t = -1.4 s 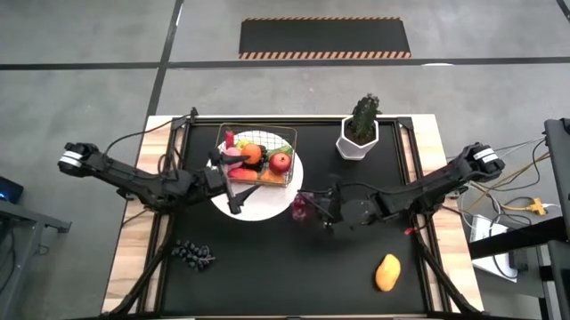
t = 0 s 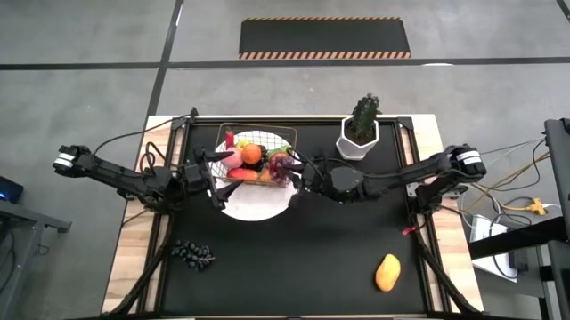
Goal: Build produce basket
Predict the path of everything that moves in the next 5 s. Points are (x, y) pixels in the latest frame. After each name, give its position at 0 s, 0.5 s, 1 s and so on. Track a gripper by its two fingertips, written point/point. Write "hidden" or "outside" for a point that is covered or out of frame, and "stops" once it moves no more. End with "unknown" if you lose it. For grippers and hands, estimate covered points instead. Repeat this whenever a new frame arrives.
red grape bunch: (280, 167) (273, 165) (266, 163) (258, 165) stops
left gripper: (234, 152)/(243, 181) (234, 152)/(243, 181) (234, 152)/(243, 181) (235, 153)/(244, 181) (249, 173)/(250, 204) (271, 221)/(267, 247) (228, 233)/(228, 260) (193, 242)/(196, 270) stops
right gripper: (282, 164)/(279, 172) (275, 159)/(269, 170) (268, 153)/(259, 169) (267, 147)/(253, 173) (287, 175)/(281, 192) (298, 194)/(297, 203) (302, 193)/(301, 203) (305, 193)/(304, 204) stops

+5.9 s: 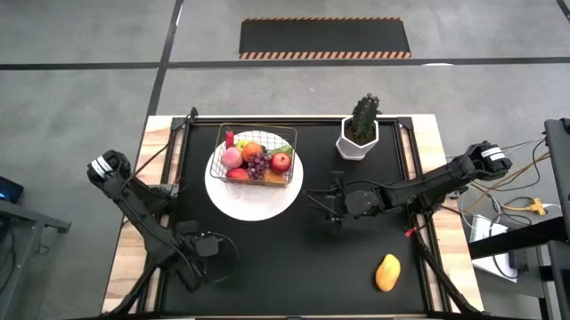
black grape bunch: hidden hidden hidden hidden (230, 236) (240, 207) (261, 176) (276, 158) (278, 154) (279, 156) (272, 161)
left gripper: (190, 242)/(196, 265) (191, 245)/(195, 261) (191, 249)/(194, 259) (195, 247)/(199, 257) (217, 235)/(223, 244) (235, 203)/(243, 211) (257, 172)/(263, 179) (273, 154)/(279, 162) (274, 151)/(281, 159) (273, 150)/(282, 161) (268, 150)/(279, 166)

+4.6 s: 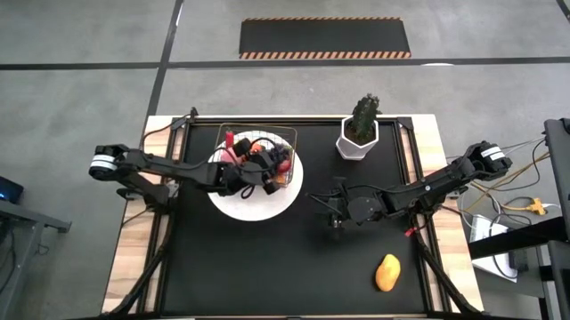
black grape bunch: (279, 156) (270, 163) stops
yellow mango: (387, 272) (387, 272) (387, 272) (387, 272) (387, 272) (387, 272) (387, 272) (384, 268) (363, 250) (351, 241) (342, 245)
left gripper: (273, 149)/(282, 162) (267, 150)/(278, 167) (273, 152)/(280, 166) (284, 193)/(284, 196) (284, 195)/(285, 196) (279, 184)/(281, 186) (277, 179)/(278, 181) (277, 179)/(278, 181) (281, 190)/(282, 193) (285, 198)/(285, 201) (284, 196)/(285, 198)
right gripper: (310, 201)/(310, 212) (311, 201)/(311, 212) (316, 204)/(316, 216) (335, 243)/(339, 256) (370, 259)/(382, 272) (376, 264)/(396, 275) (378, 268)/(397, 276) (376, 265)/(392, 272) (370, 246)/(362, 259) (359, 238)/(353, 252) (349, 239)/(345, 254)

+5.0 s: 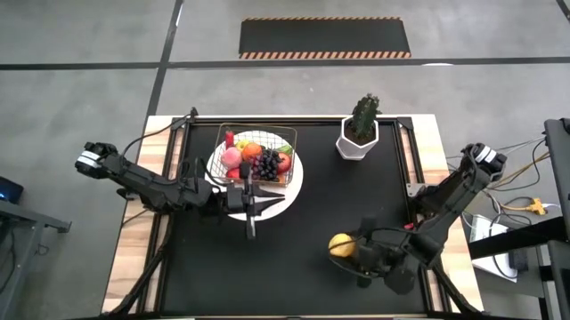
yellow mango: (342, 245) (322, 249) (315, 225) (309, 217) (309, 216) (309, 215) (309, 215) (302, 207) (277, 178) (246, 142) (233, 133)
left gripper: (284, 196)/(285, 198) (284, 200)/(284, 202) (285, 203)/(284, 211) (296, 208)/(294, 233) (301, 206)/(299, 231) (306, 205)/(304, 229) (309, 204)/(307, 227) (300, 198)/(302, 217) (272, 170)/(280, 186) (240, 138)/(252, 149) (227, 132)/(240, 138)
right gripper: (349, 239)/(345, 254) (326, 241)/(327, 257) (319, 218)/(321, 233) (313, 211)/(314, 224) (313, 210)/(314, 223) (313, 210)/(314, 223) (314, 208)/(315, 223) (315, 199)/(316, 224) (319, 191)/(321, 219) stops

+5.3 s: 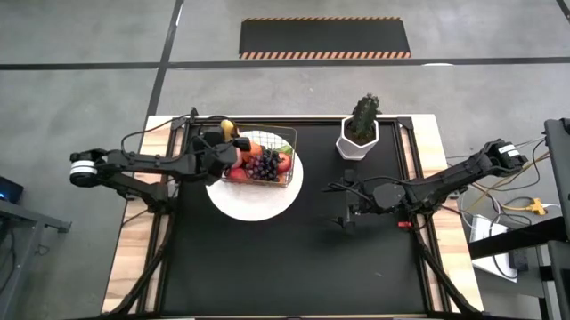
yellow mango: (228, 132) (230, 133) (234, 134) (242, 133) stops
left gripper: (222, 132)/(236, 137) (223, 133)/(239, 138) (224, 134)/(243, 142) (229, 151)/(250, 167) (243, 211)/(240, 230) (223, 196)/(223, 201) (220, 193)/(220, 197) (221, 193)/(221, 197) (222, 195)/(222, 198) stops
right gripper: (323, 190)/(324, 219) (323, 190)/(324, 219) (323, 190)/(324, 219) (325, 190)/(327, 219) (339, 188)/(338, 217) (361, 177)/(359, 206) (377, 157)/(370, 183) (379, 150)/(371, 173) stops

